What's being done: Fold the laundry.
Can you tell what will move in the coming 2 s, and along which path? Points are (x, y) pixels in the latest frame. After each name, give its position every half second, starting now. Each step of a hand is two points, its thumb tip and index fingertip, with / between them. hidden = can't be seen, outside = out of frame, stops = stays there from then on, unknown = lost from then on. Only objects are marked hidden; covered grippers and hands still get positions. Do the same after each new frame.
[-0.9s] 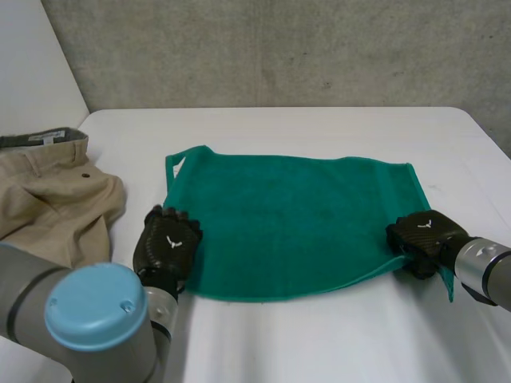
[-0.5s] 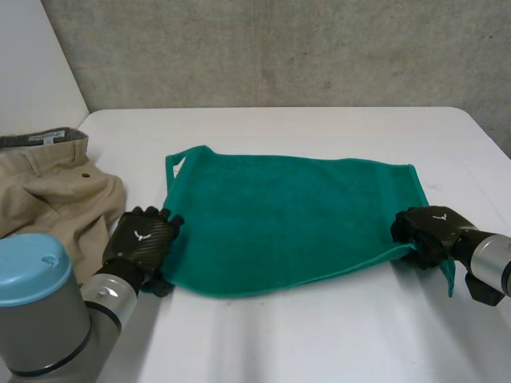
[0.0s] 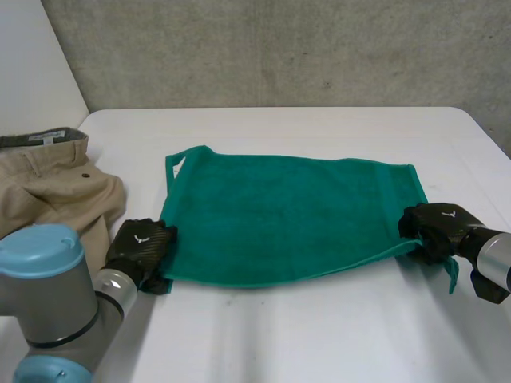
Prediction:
green towel: (291, 218) (293, 225) (292, 226) (287, 219) (281, 212)
left black-gloved robot hand: (170, 272)/(172, 242) (142, 238)/(146, 211) (133, 221)/(139, 197) (152, 230)/(160, 207) (172, 239)/(181, 217)
right black-gloved robot hand: (410, 252)/(406, 237) (447, 222)/(436, 209) (460, 210)/(446, 198) (438, 224)/(427, 211) (416, 238)/(409, 225)

